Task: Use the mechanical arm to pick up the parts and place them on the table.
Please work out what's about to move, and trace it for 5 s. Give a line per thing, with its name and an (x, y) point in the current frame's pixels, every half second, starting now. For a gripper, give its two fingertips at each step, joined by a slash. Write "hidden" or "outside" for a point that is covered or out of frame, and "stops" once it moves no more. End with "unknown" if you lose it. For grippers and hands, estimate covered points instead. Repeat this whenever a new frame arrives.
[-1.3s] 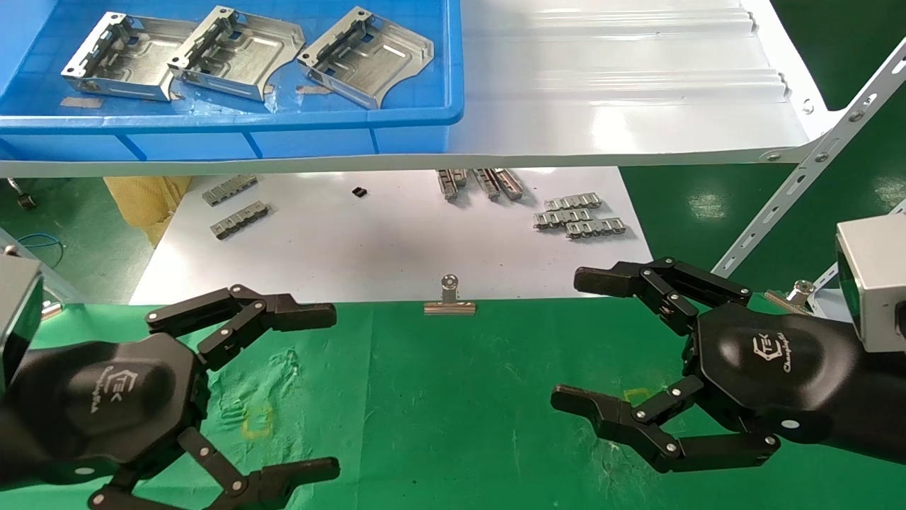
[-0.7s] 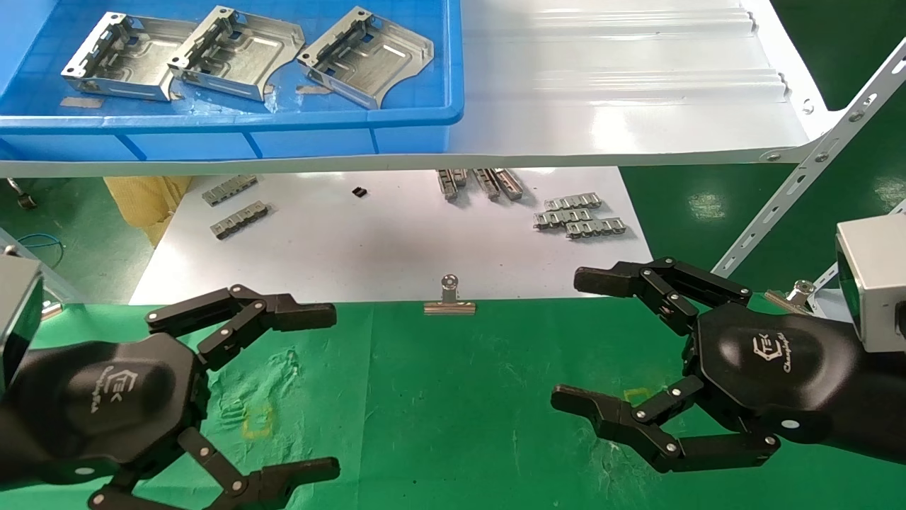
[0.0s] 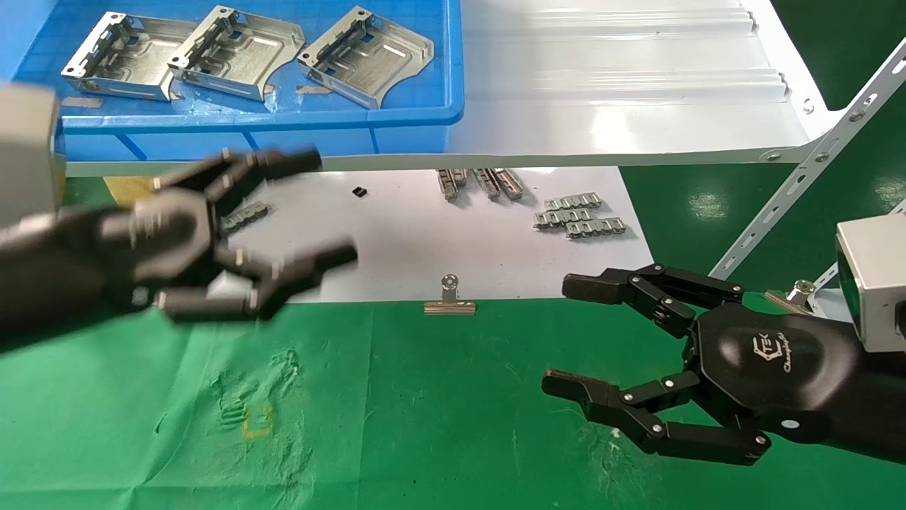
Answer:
silver metal bracket: (236, 52) (236, 52) (236, 52) (237, 53) (238, 54) (236, 52) (241, 45) (257, 31) (275, 58) (295, 253) (259, 429)
left gripper: (319, 160)/(355, 254) (267, 105)/(313, 176) (215, 49)/(271, 98) (186, 18)/(246, 52) (191, 26)/(244, 53) (200, 27)/(231, 45) (213, 22)/(229, 31) (231, 10)/(247, 14) (262, 26)/(279, 31) (322, 174)/(342, 197) (298, 359)/(294, 383)
right gripper: (563, 286)/(544, 381) (556, 300)/(543, 362) (548, 313)/(541, 343) (544, 322)/(541, 331) stops

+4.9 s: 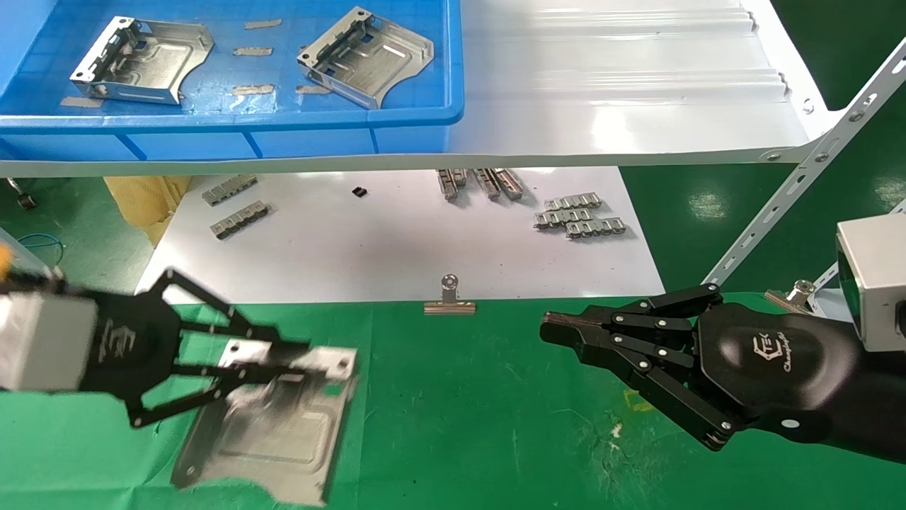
silver metal bracket: (269, 421) (243, 447) (246, 450) (240, 453) (235, 460) stops
left gripper: (310, 347)/(307, 373) (273, 387)/(266, 406) (270, 396)/(264, 414) (266, 391)/(260, 420) (265, 372)/(259, 428) (262, 354)/(255, 431) (272, 323)/(275, 418) (295, 307)/(305, 415) (315, 308)/(327, 425) (329, 310)/(338, 440) (335, 312)/(343, 455)
right gripper: (544, 322)/(541, 331) (544, 322)/(541, 331) (544, 322)/(541, 331) (544, 322)/(541, 331) (544, 322)/(541, 331) (544, 322)/(541, 331) (544, 322)/(541, 331) (544, 316)/(539, 337) (552, 300)/(539, 358) (565, 286)/(544, 381) (575, 279)/(552, 397)

